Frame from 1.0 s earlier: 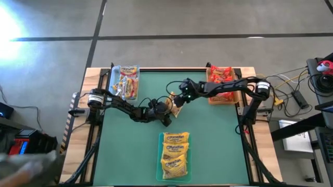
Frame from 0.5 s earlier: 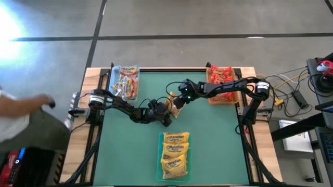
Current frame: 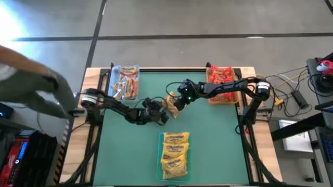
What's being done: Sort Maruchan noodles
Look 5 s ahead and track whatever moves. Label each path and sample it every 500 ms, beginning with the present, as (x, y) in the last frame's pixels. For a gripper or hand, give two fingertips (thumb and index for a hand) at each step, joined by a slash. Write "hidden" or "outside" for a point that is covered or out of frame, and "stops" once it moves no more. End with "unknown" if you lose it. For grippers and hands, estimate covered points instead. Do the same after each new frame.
yellow Maruchan noodle packet: (172, 105) (174, 106) (175, 125) (174, 156) (175, 168) (178, 172) stops
gloved human hand: (55, 80)/(56, 88) (34, 32)/(34, 39) outside outside outside outside outside outside outside (34, 20)/(33, 25) (47, 33)/(45, 38)
robot's left gripper: (163, 102)/(167, 106) (152, 100)/(157, 103) (154, 100)/(158, 104) (154, 99)/(158, 103) (155, 102)/(158, 106) (155, 102)/(159, 106) (157, 102)/(159, 107) (146, 94)/(148, 100) (144, 95)/(146, 101) (144, 98)/(147, 104) (145, 103)/(148, 109)
robot's right gripper: (175, 105)/(177, 103) (176, 106)/(177, 104) (179, 117)/(180, 114) (182, 154)/(181, 150) (180, 167)/(179, 163) (184, 173)/(182, 166) (195, 149)/(193, 140) (204, 123)/(204, 115) (207, 119)/(206, 113) stops

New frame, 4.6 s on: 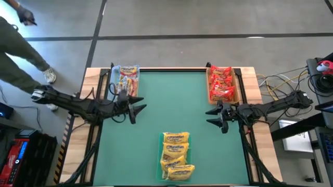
gloved human hand: (34, 20)/(33, 25) (50, 36)/(48, 41) (67, 55)/(66, 61) (61, 71)/(58, 77) (38, 109)/(34, 115) outside outside outside outside outside outside
robot's left gripper: (144, 99)/(147, 104) (144, 102)/(147, 108) (135, 100)/(137, 105) (132, 99)/(134, 103) (131, 99)/(134, 104) (131, 98)/(133, 102) (129, 95)/(132, 99) (129, 94)/(132, 99) (130, 95)/(133, 99) (131, 96)/(134, 101) (133, 97)/(135, 102)

